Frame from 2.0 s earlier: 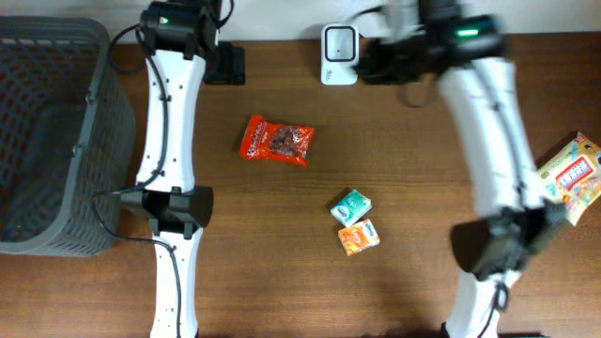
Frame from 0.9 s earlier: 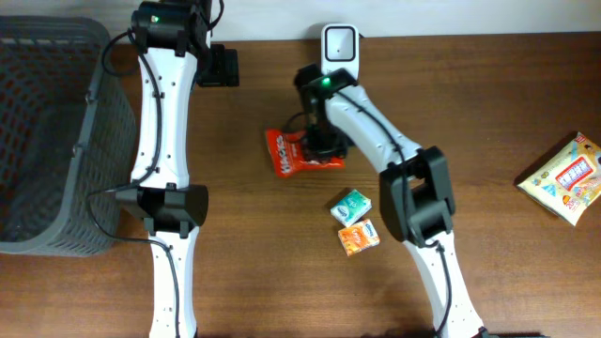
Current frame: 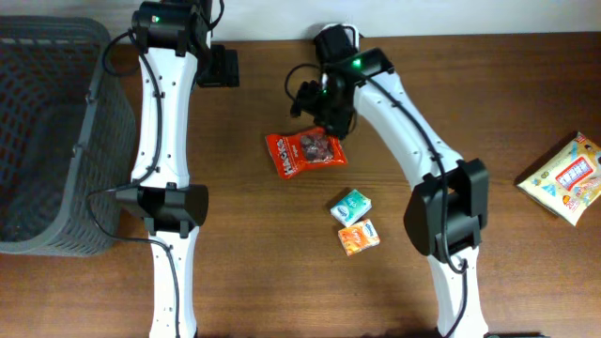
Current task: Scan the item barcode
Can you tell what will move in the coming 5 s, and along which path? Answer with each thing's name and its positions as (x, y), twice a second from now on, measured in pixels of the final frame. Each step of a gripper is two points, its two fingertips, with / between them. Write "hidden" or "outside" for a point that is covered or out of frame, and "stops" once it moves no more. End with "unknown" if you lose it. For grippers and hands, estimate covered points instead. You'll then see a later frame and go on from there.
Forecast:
red snack bag: (306, 152) (306, 152) (300, 154) (300, 156) (315, 154) (354, 119) (348, 47) (344, 45) (423, 89) (523, 145) (593, 195)
robot's right gripper: (295, 117)/(323, 134) (299, 135)/(318, 158) (295, 143)/(312, 163) (293, 149)/(307, 168) (318, 153)/(319, 154) (364, 112)/(365, 113) (356, 39)/(357, 39) (352, 42)/(352, 42) (387, 37)/(387, 37) (596, 123)/(597, 123) (595, 160)/outside

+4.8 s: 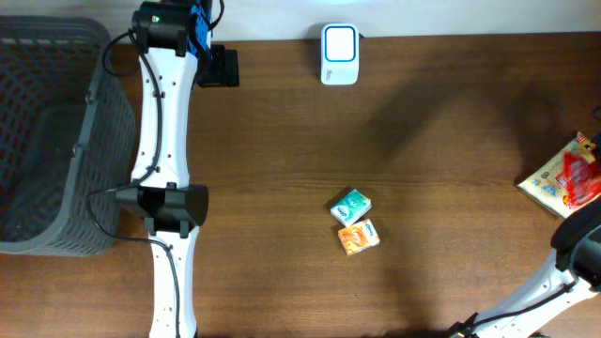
red snack bag: (583, 178) (597, 203) hidden hidden hidden hidden hidden hidden hidden hidden hidden
teal tissue pack: (351, 207) (351, 207) (351, 207) (351, 207) (351, 207) (353, 207) (325, 172) (281, 126) (291, 137) (304, 144) (304, 144)
robot's left gripper: (180, 84)/(228, 80) (180, 84)/(228, 80) (180, 84)/(228, 80) (194, 86)/(241, 81) (299, 160)/(338, 164) (334, 210)/(342, 214) (310, 182)/(310, 182) (260, 122)/(260, 122) (292, 149)/(294, 150) (297, 157)/(309, 163) (275, 111)/(298, 115)
robot's right gripper: outside (599, 116)/outside (423, 105)/(463, 127) (443, 154)/(493, 175) (453, 157)/(502, 176) (462, 150)/(511, 170) stops

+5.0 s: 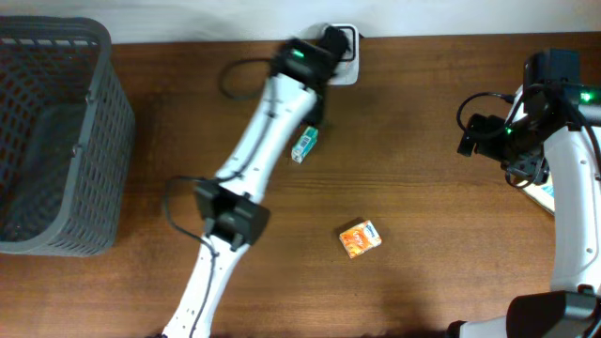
teal tissue pack: (304, 144) (304, 144) (304, 144) (304, 144) (304, 144) (304, 144) (304, 144) (304, 144) (304, 144) (318, 154) (321, 157)
robot's left gripper: (275, 111)/(298, 115) (207, 89)/(255, 86) (209, 114)/(236, 113) (198, 116)/(230, 114) (191, 120)/(229, 118) (190, 122)/(233, 120) (191, 120)/(235, 117) (206, 124)/(238, 120) (247, 142)/(270, 138) (303, 152)/(319, 152) (277, 120)/(302, 121)

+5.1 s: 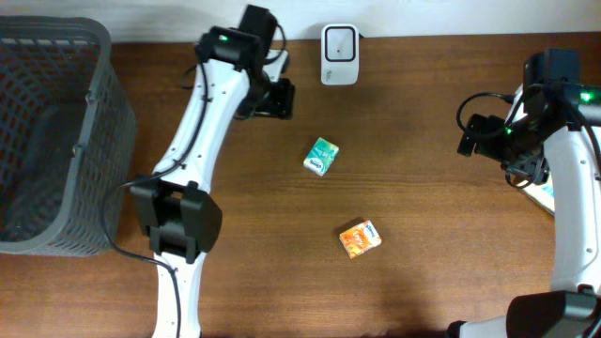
robot's left gripper: (262, 114)/(289, 115) (233, 111)/(269, 113) (195, 107)/(240, 105) (179, 102)/(224, 97) stops
robot's right gripper: (462, 150)/(511, 170) (462, 150)/(511, 170) (469, 141)/(519, 161) (429, 94)/(467, 115) (312, 133)/(346, 143) (298, 143)/(326, 150) (296, 148)/(324, 156) (290, 147)/(329, 158) (296, 148)/(320, 154) (300, 145)/(318, 150) (305, 147)/(321, 151)

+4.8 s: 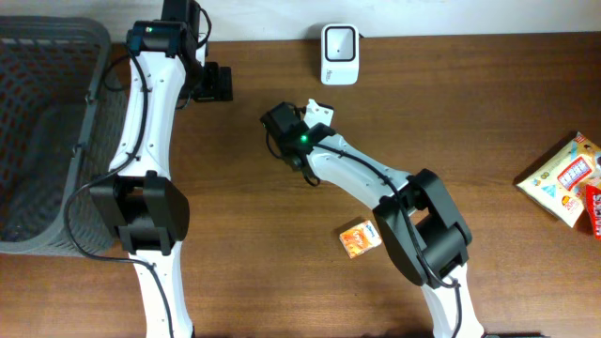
teal tissue pack: hidden hidden hidden hidden (324, 164) (324, 164) hidden hidden hidden (302, 137) (302, 139)
robot's right gripper: (303, 145)/(320, 150) (310, 149)/(321, 152) (312, 151)/(324, 154) (322, 155)/(323, 155) (315, 153)/(329, 155) (316, 158)/(329, 161) (325, 159)/(332, 160) (332, 161)/(332, 161) (320, 99)/(320, 99) (290, 123)/(310, 117) (290, 143)/(306, 131)

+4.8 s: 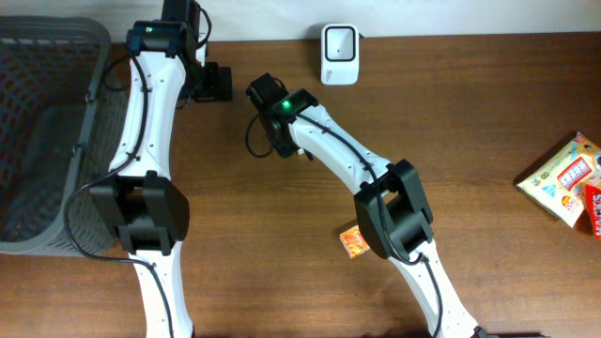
teal tissue pack: (302, 139) hidden hidden (319, 113) (329, 83) (338, 54) (391, 85) (525, 152) (572, 187) (568, 193) (568, 193)
robot's right gripper: (289, 143)/(306, 131) (285, 145)/(300, 132) (295, 140)/(305, 132) (308, 132)/(308, 132) (336, 43)/(336, 43) (337, 25)/(338, 25) (391, 52)/(391, 52) (577, 129)/(577, 130) (584, 157)/outside (512, 83)/(558, 117) (382, 166)/(430, 179)

